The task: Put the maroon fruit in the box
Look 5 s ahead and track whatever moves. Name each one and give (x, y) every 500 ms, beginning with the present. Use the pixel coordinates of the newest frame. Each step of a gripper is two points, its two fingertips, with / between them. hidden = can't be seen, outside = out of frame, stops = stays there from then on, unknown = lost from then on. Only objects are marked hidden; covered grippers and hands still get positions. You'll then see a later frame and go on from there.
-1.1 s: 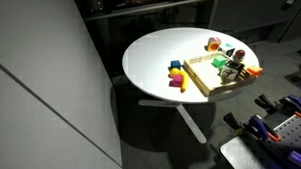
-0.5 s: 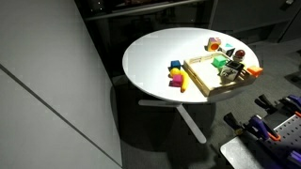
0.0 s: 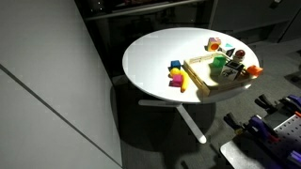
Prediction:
maroon fruit: (240, 54) (240, 54) (240, 54) (240, 54) (240, 54) (240, 54) (240, 54) (240, 54) (239, 50) (238, 38) (225, 46)
black robot gripper: (278, 1)/(272, 7) (267, 6)/(264, 12) (258, 18)/(256, 23) (248, 29)/(254, 28) (243, 39)/(248, 36) (239, 49)/(242, 45) (238, 53)/(241, 50) (237, 57)/(241, 53) (236, 52)/(241, 49) (236, 40)/(240, 37) (235, 37)/(239, 34)

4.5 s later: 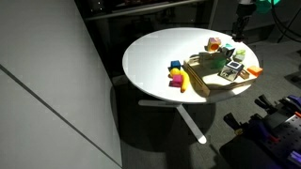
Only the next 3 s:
maroon fruit: (238, 38) (224, 47) (209, 55) (196, 64) (197, 63) stops
black robot gripper: (236, 39)/(240, 37) (235, 37)/(239, 34) (235, 35)/(238, 31) (236, 32)/(238, 29) (249, 21)/(245, 21) (262, 10)/(253, 13) (273, 1)/(260, 6)

